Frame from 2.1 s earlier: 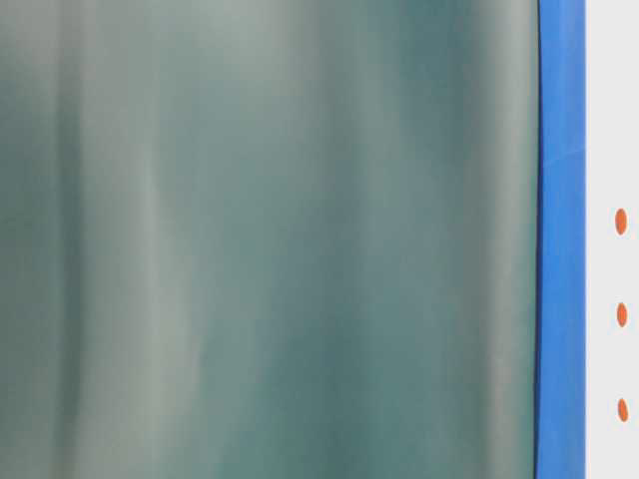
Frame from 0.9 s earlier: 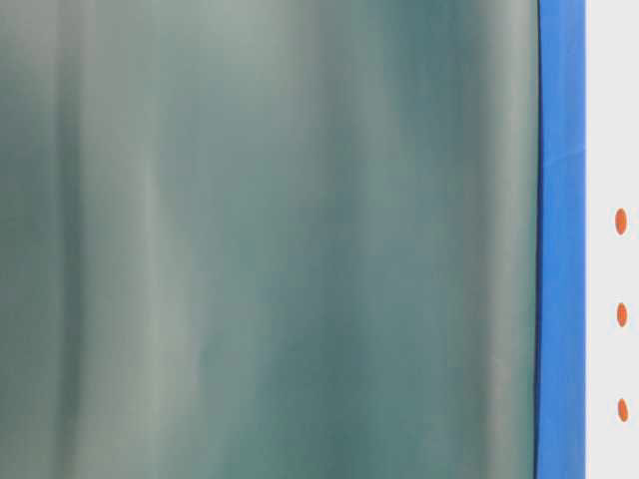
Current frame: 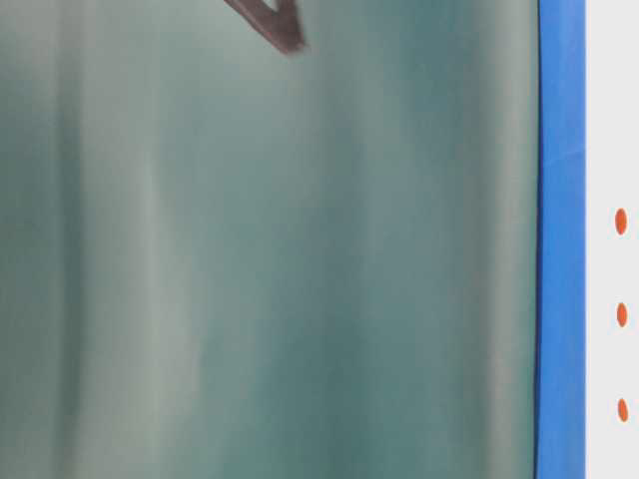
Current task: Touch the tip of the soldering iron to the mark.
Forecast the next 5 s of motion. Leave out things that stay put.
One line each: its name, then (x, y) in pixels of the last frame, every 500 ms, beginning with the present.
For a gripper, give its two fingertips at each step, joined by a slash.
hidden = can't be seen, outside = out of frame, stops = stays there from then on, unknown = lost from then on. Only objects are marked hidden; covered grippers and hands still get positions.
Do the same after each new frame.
red-handled soldering iron: hidden hidden hidden hidden hidden hidden hidden (453, 289) (446, 276) (420, 259) (402, 237)
black robot gripper: (329, 0)/(303, 48) (551, 71)/(509, 148) outside outside outside outside outside (487, 218)/(473, 228) (476, 210)/(464, 220) (443, 211)/(434, 218) (418, 204)/(411, 208)

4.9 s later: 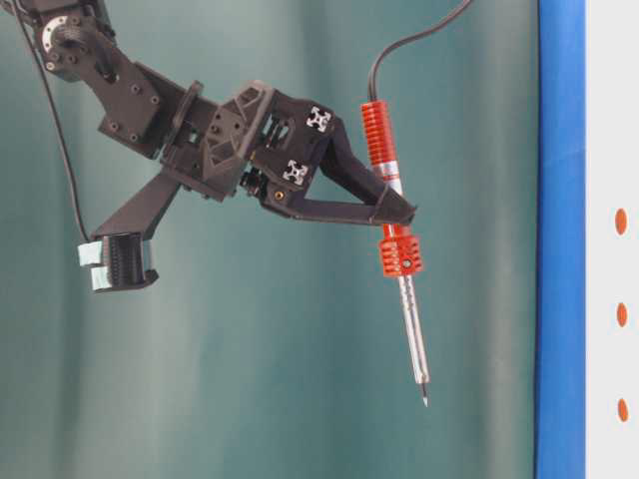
red-handled soldering iron: (398, 244) (419, 199) (439, 154) (436, 164) (465, 192) (516, 231) (555, 261) (554, 261) (554, 261) (554, 261) (548, 254)
black robot gripper: (415, 212)/(408, 216) (431, 164)/(424, 169) (446, 117)/(440, 123) (445, 127)/(438, 133) (476, 155)/(468, 160) (528, 194)/(519, 199) (568, 224)/(559, 229) (565, 224)/(557, 229) (565, 224)/(557, 229) (565, 224)/(557, 229) (557, 216)/(549, 222)

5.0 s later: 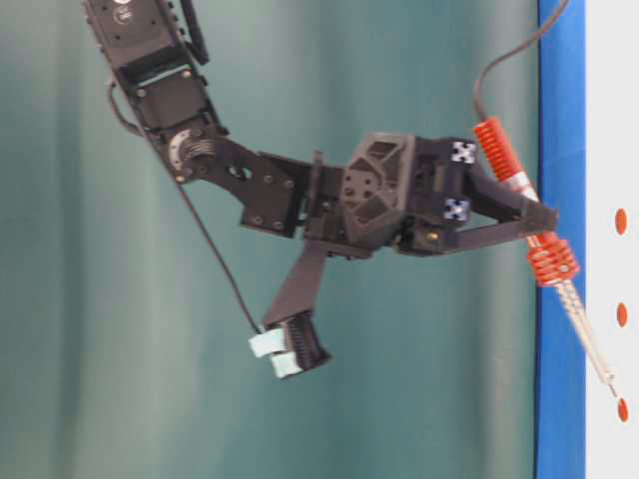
red-handled soldering iron: (548, 253) (415, 253) (357, 243) (367, 218) (371, 150) (372, 137) (414, 149) (493, 164) (530, 169) (546, 171) (512, 171)
black robot gripper: (557, 216)/(549, 222) (426, 217)/(418, 222) (368, 207)/(361, 212) (376, 182)/(369, 187) (380, 112)/(373, 119) (382, 98)/(375, 105) (423, 110)/(416, 117) (501, 126)/(493, 132) (540, 129)/(533, 135) (557, 131)/(549, 137) (523, 132)/(515, 138)

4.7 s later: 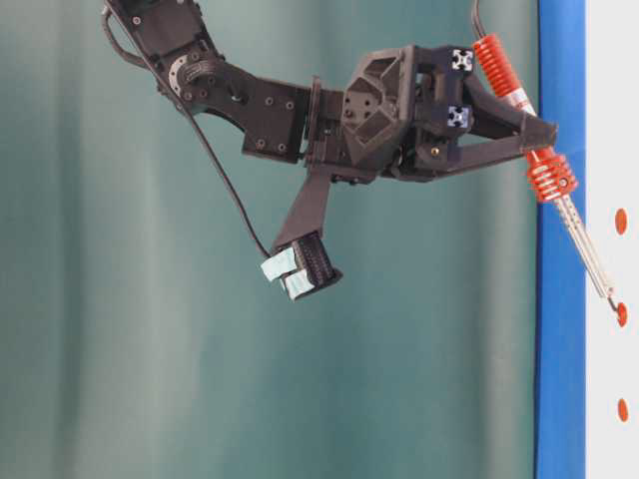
red-handled soldering iron: (546, 171) (488, 171) (429, 172) (370, 173) (375, 127) (378, 76) (412, 65) (472, 72) (533, 78) (547, 77) (549, 76)
black robot gripper: (557, 131)/(549, 137) (497, 132)/(490, 138) (437, 134)/(430, 140) (377, 136)/(370, 142) (381, 88)/(374, 95) (384, 35)/(377, 42) (420, 24)/(413, 31) (480, 30)/(473, 37) (540, 36)/(533, 43) (555, 35)/(547, 42) (557, 32)/(549, 40)

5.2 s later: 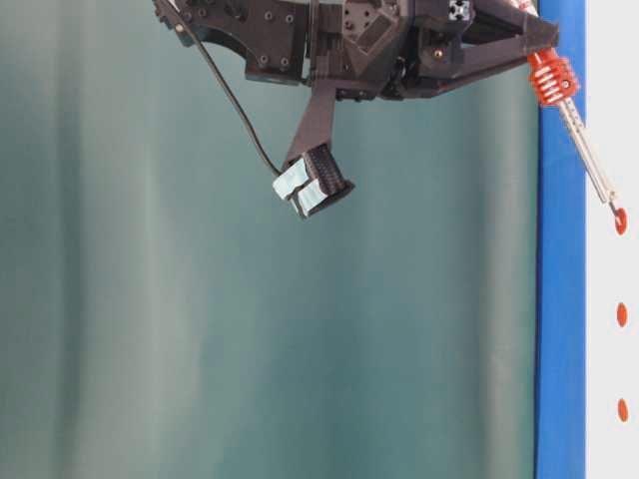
red-handled soldering iron: (550, 75) (545, 76) (439, 78) (372, 70) (375, 71) (399, 17) (450, 0) (483, 0) (514, 126) (545, 285) (629, 358)
black robot gripper: (558, 31)/(550, 39) (553, 33)/(545, 41) (444, 38)/(437, 45) (377, 29)/(370, 36) (381, 28)/(374, 36) outside outside outside (563, 142)/(544, 157) (577, 204)/(558, 214) (633, 277)/(631, 283)

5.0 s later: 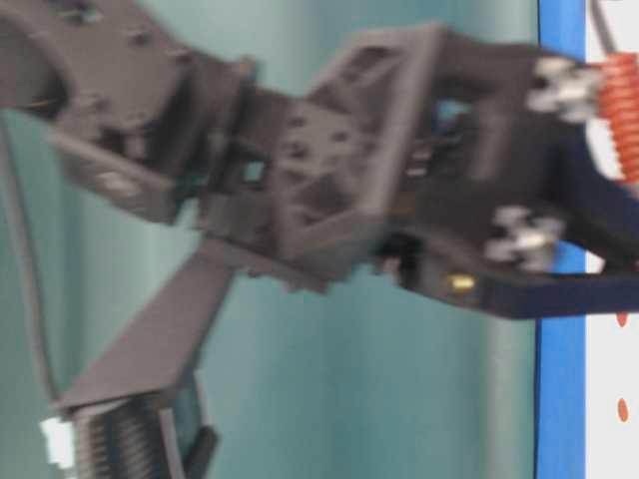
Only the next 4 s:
black robot gripper: (637, 277)/(637, 283) outside outside outside outside outside (551, 155)/(488, 175) (459, 147)/(415, 159) (385, 141)/(357, 147)

